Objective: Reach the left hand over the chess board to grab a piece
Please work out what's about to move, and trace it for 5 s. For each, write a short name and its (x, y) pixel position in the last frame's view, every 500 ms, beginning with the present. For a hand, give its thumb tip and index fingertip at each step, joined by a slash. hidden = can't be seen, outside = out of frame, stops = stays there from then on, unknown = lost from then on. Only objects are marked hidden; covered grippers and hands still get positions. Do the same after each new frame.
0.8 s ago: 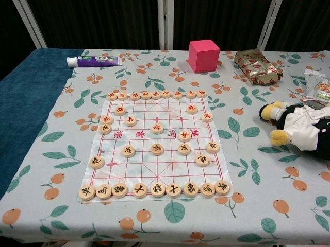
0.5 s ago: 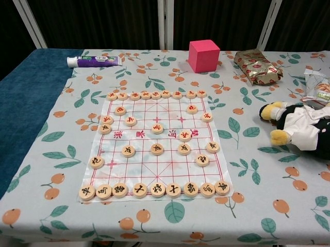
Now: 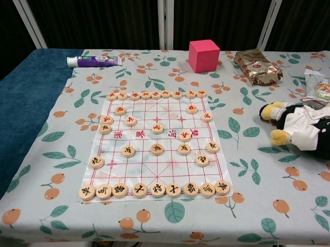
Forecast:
wooden chess piece with black character: (184, 149) (184, 149) (184, 149) (184, 149) (184, 149) (182, 151) (182, 151) (186, 141) (189, 133) stops
left robot hand: outside (72, 135)/(107, 79) (127, 141)/(156, 101) (161, 152)/(186, 123) (172, 160)/(192, 137) (175, 160)/(189, 143) (177, 156)/(186, 144) (181, 146)/(190, 135) (185, 137)/(193, 127) (183, 134)/(195, 119) (180, 129)/(199, 107)

